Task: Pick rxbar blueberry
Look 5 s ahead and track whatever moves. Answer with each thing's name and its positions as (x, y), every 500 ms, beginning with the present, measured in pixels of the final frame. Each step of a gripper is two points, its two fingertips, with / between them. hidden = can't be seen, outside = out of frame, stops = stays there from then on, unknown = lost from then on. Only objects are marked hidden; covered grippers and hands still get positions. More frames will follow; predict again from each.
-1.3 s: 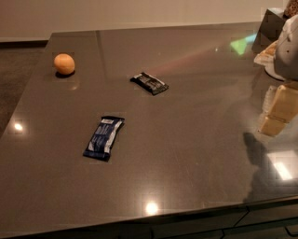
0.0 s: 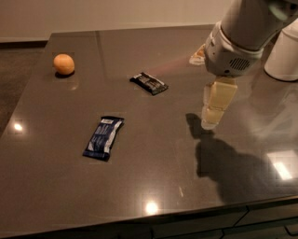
blue snack bar: (104, 139) (104, 139) (104, 139) (104, 139) (104, 139) (104, 139) (104, 139) (105, 141) (108, 137) (113, 129) (118, 122)
robot gripper: (190, 62)/(207, 127) (159, 66)/(181, 123) (136, 74)/(163, 127) (119, 84)/(150, 136) (103, 97)/(137, 148) (96, 103)/(131, 152) (90, 115)/(121, 155) (94, 129)/(111, 151) (99, 128)/(111, 144) (104, 120)/(115, 137) (109, 112)/(119, 129)

